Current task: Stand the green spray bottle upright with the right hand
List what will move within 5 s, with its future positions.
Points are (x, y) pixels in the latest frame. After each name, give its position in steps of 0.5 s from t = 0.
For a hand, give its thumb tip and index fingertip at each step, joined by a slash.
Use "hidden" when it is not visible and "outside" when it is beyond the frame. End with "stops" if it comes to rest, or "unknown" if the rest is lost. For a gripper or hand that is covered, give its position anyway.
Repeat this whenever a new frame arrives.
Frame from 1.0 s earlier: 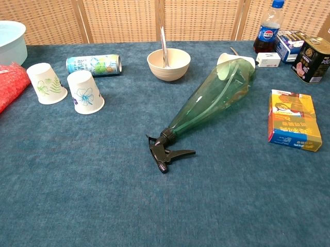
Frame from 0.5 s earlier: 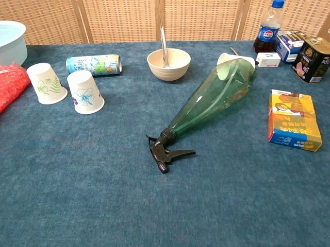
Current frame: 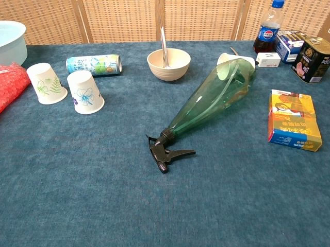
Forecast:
green spray bottle: (207, 105) (207, 105) (207, 105) (207, 105) (207, 105) (207, 105) (219, 115) (221, 112) (206, 66) (202, 50) (207, 56)
five-fingered robot hand: outside (308, 95)/(265, 35) (240, 123)/(191, 81) (212, 128)/(167, 94) (218, 126)/(176, 98) (217, 139)/(173, 112) (212, 143)/(194, 127) (201, 132)/(188, 113) (189, 48)/(189, 33) (189, 9)/(197, 0) (199, 15)/(206, 3)

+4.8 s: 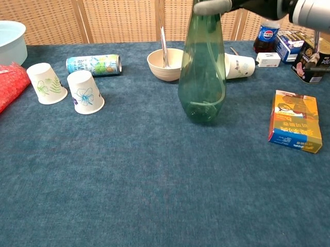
green spray bottle: (204, 55) (210, 58) (212, 59) stops
five-fingered robot hand: (195, 9)/(203, 1) (205, 24)/(211, 5) (208, 30)/(203, 10) (210, 33)/(197, 10) (210, 29)/(194, 6) (214, 20)/(197, 2) (235, 18)/(220, 5) (281, 24)/(270, 5) outside outside outside

